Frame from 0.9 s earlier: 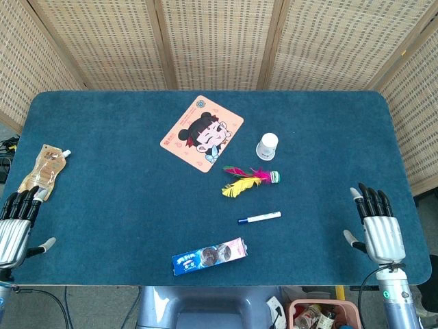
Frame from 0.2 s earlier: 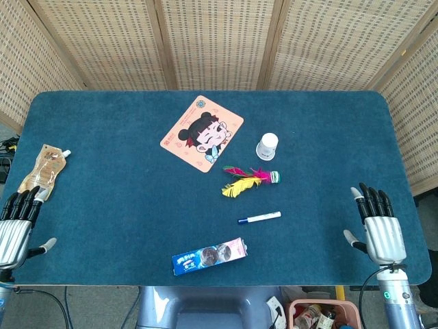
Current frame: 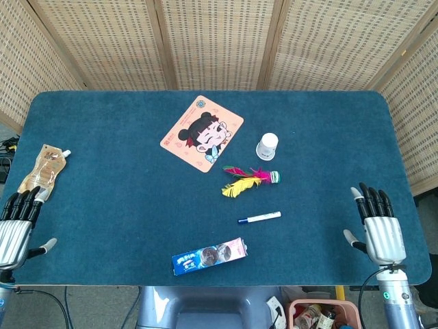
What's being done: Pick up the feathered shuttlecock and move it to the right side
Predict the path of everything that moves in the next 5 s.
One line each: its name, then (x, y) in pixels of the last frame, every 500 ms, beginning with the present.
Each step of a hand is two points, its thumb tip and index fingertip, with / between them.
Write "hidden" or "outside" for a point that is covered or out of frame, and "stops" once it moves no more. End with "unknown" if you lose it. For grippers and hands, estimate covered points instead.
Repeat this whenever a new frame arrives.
right robot hand: (344, 230)/(352, 187) (335, 225)/(341, 183) (282, 193)/(277, 162) (251, 188)/(246, 162) (236, 185)/(231, 161) (232, 182)/(227, 159) (231, 181)/(227, 160) (233, 179)/(228, 162) (235, 178)/(231, 165) (236, 178)/(233, 166) (238, 178)/(236, 167)

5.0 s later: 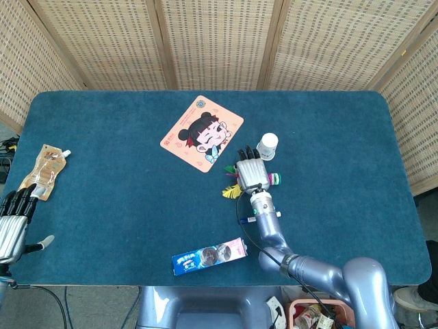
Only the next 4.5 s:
feathered shuttlecock: (251, 181) (254, 181) (259, 174) (268, 165) (274, 160) (285, 155) (311, 157) (322, 160) (323, 164) (326, 168)
right robot hand: (238, 178)/(236, 167) (241, 177)/(239, 167) (247, 171)/(245, 159) (258, 161)/(256, 147) (268, 157)/(271, 144) (285, 151)/(289, 140) (312, 152)/(317, 141) (324, 156)/(328, 147) (326, 160)/(328, 151) (334, 156)/(343, 135)

